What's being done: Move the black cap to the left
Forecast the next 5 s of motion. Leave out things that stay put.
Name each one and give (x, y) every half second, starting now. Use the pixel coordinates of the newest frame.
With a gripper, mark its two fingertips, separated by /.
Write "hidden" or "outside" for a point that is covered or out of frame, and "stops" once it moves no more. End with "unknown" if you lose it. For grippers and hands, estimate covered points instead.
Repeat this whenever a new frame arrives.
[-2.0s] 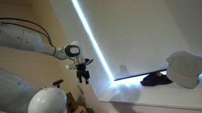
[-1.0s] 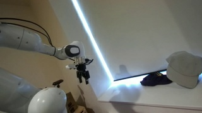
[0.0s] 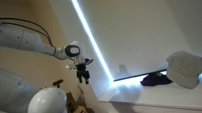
gripper: (88, 84)/(82, 83) (92, 84)/(85, 86) (102, 92)/(95, 99) (107, 95)/(103, 101) (107, 90)/(103, 94) (113, 82)/(111, 82) (113, 77)/(111, 77) (123, 52)/(122, 50) (139, 65)/(138, 61) (140, 66)/(139, 62) (152, 75)/(150, 70)

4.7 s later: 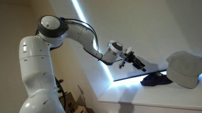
black cap: (156, 79) (156, 79) (156, 79) (156, 79) (156, 79) (156, 79) (156, 79) (156, 79) (157, 79) (156, 75) (154, 68)
gripper: (146, 71)/(144, 67) (152, 75)/(150, 70) (151, 75)/(149, 70) (150, 77)/(147, 72) (151, 75)/(147, 69) (155, 75)/(151, 69) (157, 82)/(154, 76) (157, 82)/(155, 76) (159, 82)/(157, 79) (159, 80)/(159, 80) (151, 70)/(151, 69)

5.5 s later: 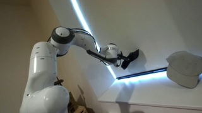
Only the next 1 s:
black cap: (130, 59) (114, 74) (113, 89)
gripper: (129, 60)/(129, 60) (114, 73)/(114, 73) (112, 81)/(111, 80)

